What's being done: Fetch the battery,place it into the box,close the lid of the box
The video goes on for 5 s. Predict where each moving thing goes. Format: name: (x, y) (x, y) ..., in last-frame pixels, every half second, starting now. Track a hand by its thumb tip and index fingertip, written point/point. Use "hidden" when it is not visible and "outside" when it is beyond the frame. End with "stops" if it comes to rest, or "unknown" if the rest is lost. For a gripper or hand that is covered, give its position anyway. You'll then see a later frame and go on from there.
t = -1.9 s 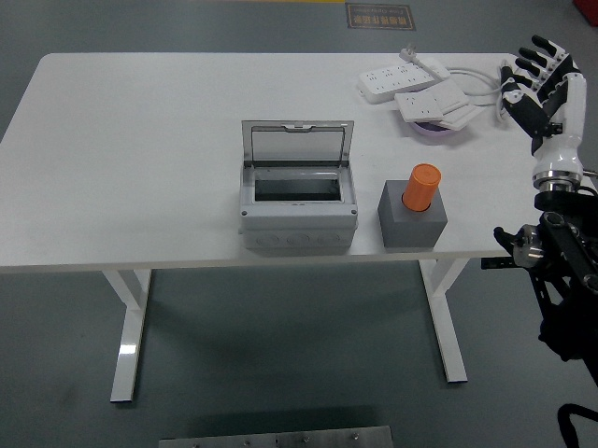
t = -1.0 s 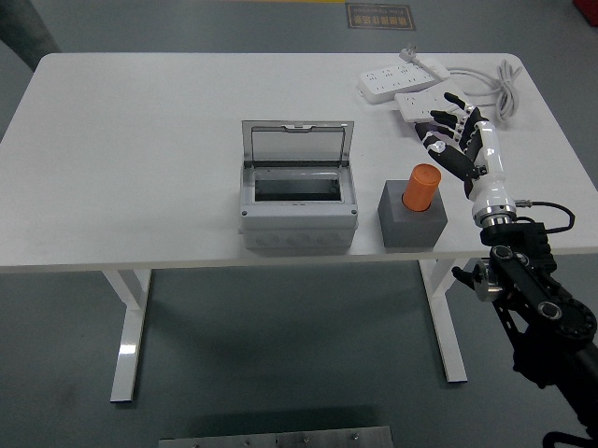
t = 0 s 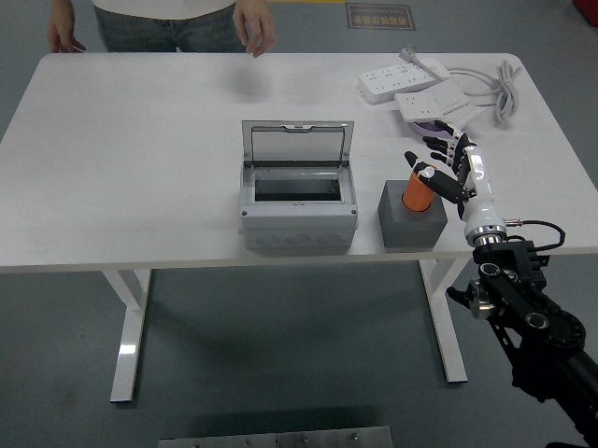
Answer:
orange cylindrical battery: (421, 188) (421, 188) (421, 188) (421, 188) (421, 188) (421, 188) (418, 188) (416, 186) (411, 173) (408, 140) (380, 129)
black and white robot hand: (406, 153)/(435, 122) (403, 161)/(424, 134) (396, 168)/(413, 144) (394, 173)/(410, 149) (398, 175)/(408, 153) (405, 173)/(405, 158) (402, 172)/(399, 162) (398, 170)/(395, 161) (394, 156)/(390, 146) (386, 125)/(380, 116) (350, 125)/(343, 117)
human hand on the left: (85, 49)/(74, 55) outside (181, 3)/(175, 6) outside outside outside (180, 21)/(178, 29) (198, 21)/(197, 29) stops
human hand on the right: (245, 44)/(249, 52) (279, 131)/(277, 153) stops

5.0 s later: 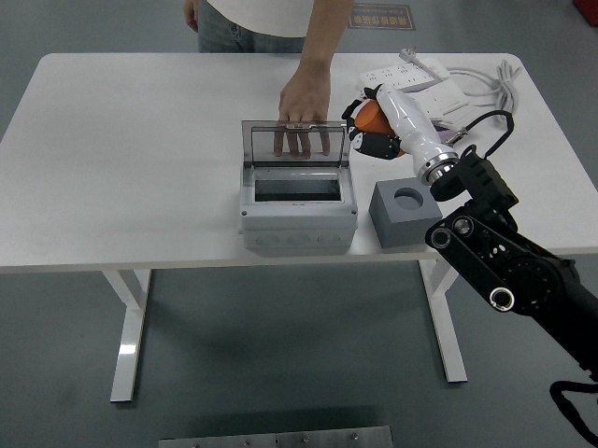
orange cylindrical battery: (380, 129) (325, 150) (303, 163) (306, 162) (305, 165) (305, 170) hidden (298, 197) stops
black and white robot hand: (350, 125)/(343, 117) (301, 159)/(292, 143) (277, 174)/(268, 160) (279, 172)/(272, 159) (277, 175)/(270, 162) (275, 175)/(270, 163) (267, 178)/(267, 161) (257, 164)/(264, 139) (265, 125)/(278, 101) (269, 93)/(289, 74) (268, 110)/(292, 90)

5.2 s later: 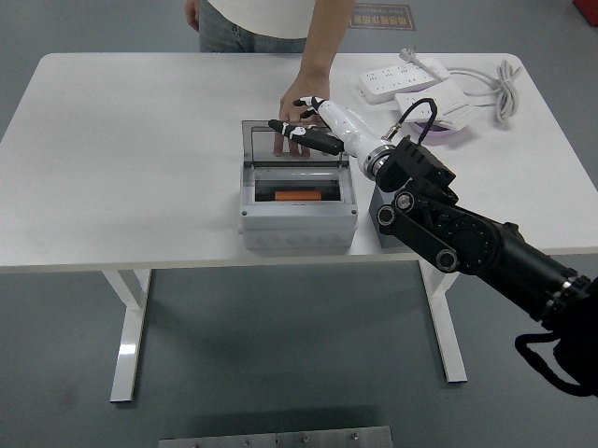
transparent hinged box lid: (297, 144) (297, 145) (297, 151) (297, 160) (297, 164) (297, 164) (297, 167) (296, 176) (297, 185) stops
black and white robot hand: (268, 123)/(293, 103) (266, 131)/(291, 110) (263, 139)/(289, 124) (260, 144)/(286, 135) (260, 147)/(288, 138) (260, 147)/(290, 138) (259, 151)/(289, 142) (263, 161)/(291, 153) (275, 165)/(304, 157) (297, 144)/(325, 140) (380, 90)/(390, 99)
human hand on the left: (199, 21)/(199, 31) (199, 21)/(199, 31) (199, 21)/(199, 31) (199, 20)/(199, 30) (198, 18)/(198, 26) (197, 15)/(197, 23) (197, 16)/(197, 24) (198, 17)/(198, 25) (198, 18)/(198, 26) (182, 7)/(182, 15) outside
human hand on the right: (282, 128)/(278, 155) (280, 127)/(278, 155) (278, 124)/(278, 155) (277, 124)/(278, 156) (277, 125)/(278, 157) (276, 127)/(278, 157) (276, 128)/(278, 157) (277, 129)/(278, 158) (277, 128)/(278, 158) (280, 126)/(278, 157) (212, 94)/(214, 113)

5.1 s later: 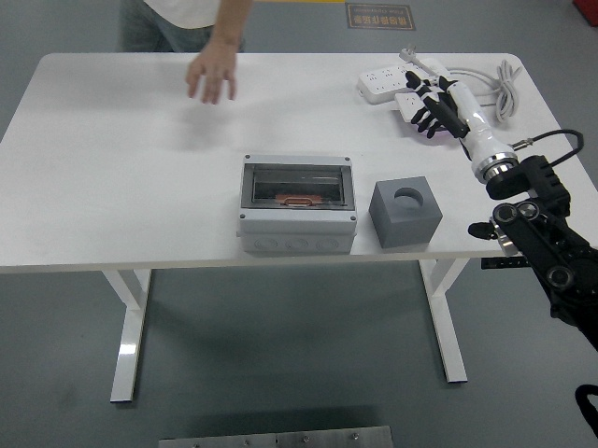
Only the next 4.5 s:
black and white robot hand: (407, 73)/(411, 87) (566, 25)/(531, 34) (571, 40)/(567, 40) (522, 67)/(547, 49) (496, 81)/(548, 43) (488, 89)/(534, 46) (486, 90)/(521, 53) (491, 80)/(513, 54) (482, 78)/(503, 53) (478, 83)/(499, 58)

